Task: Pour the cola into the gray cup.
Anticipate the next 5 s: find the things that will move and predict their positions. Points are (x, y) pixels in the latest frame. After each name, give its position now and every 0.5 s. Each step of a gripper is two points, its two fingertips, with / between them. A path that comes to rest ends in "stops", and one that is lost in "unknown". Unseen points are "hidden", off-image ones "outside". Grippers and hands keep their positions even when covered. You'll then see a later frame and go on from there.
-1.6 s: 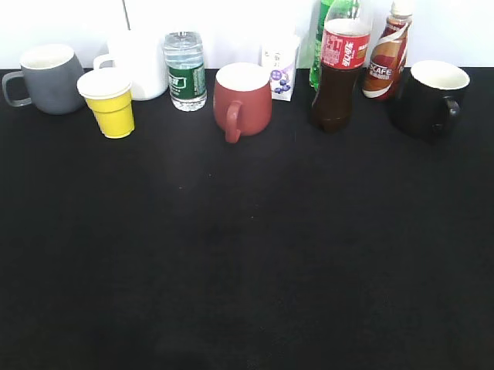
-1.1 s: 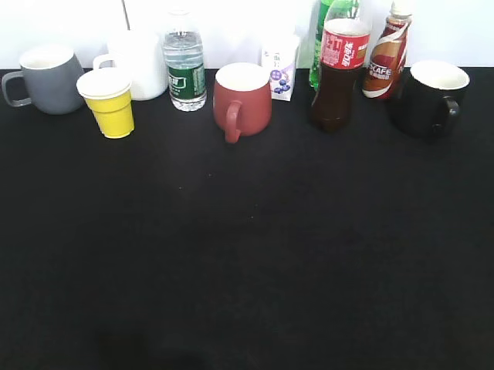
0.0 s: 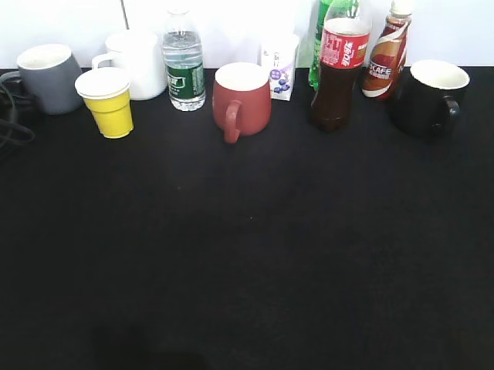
gray mug: (46, 79) (66, 79) (85, 79) (103, 95) (105, 97) (106, 96) (107, 96) (127, 115) (137, 129) (128, 145) (128, 146)
cola bottle: (341, 60) (341, 60) (341, 60) (341, 60) (342, 60) (345, 52) (347, 37) (268, 27) (242, 55) (238, 61) (235, 66)
robot's left gripper: outside/(18, 87) outside (8, 35)/(13, 36) (63, 80)/(68, 81) (62, 75)/(67, 76) (61, 71)/(66, 72) (65, 71)/(69, 73) (93, 83)/(97, 85) (105, 94)/(108, 96) (95, 108)/(99, 110) (95, 108)/(98, 110)
robot's right gripper: outside outside outside (410, 96)/(453, 89) (315, 88)/(359, 87) (320, 79)/(345, 79) (321, 68)/(348, 64) (243, 59)/(267, 36) (241, 78)/(258, 44) (268, 61)/(278, 27) (270, 52)/(277, 18)

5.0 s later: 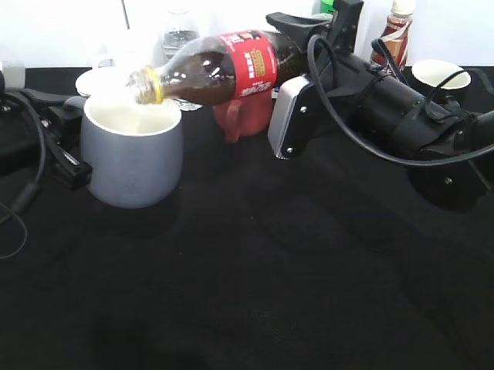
gray mug: (128, 146) (128, 150) (128, 153) (127, 155) (128, 151) (90, 115) (14, 53) (19, 63) (43, 86) (49, 89) (49, 89)
cola bottle: (235, 66) (235, 67) (235, 68) (235, 67) (235, 59) (257, 37) (298, 10) (302, 8) (303, 8) (339, 14) (373, 35)
robot's left gripper: (95, 108)/(98, 110) (94, 115)/(97, 117) (94, 116)/(97, 118) (93, 117)/(97, 120) (94, 115)/(98, 118) (95, 106)/(99, 108) outside outside (14, 84)/(20, 85) outside/(1, 112) outside/(30, 118)
robot's right gripper: (270, 52)/(277, 18) (271, 49)/(277, 15) (273, 48)/(277, 14) (273, 45)/(278, 12) (272, 44)/(278, 10) (261, 42)/(286, 15) (261, 31)/(286, 26) (261, 32)/(287, 27) (262, 32)/(287, 27) (287, 21)/(314, 17) (343, 64)/(367, 61)

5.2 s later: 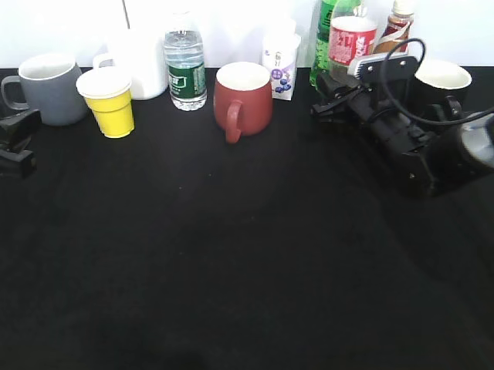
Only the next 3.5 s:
cola bottle: (349, 54) (341, 58) stops
robot's left gripper: outside/(31, 119) outside/(30, 119) outside/(30, 119) outside outside stops
robot's right gripper: (325, 80)/(347, 76) (312, 79)/(337, 73) (317, 96)/(352, 89) (421, 147)/(469, 136) outside stops

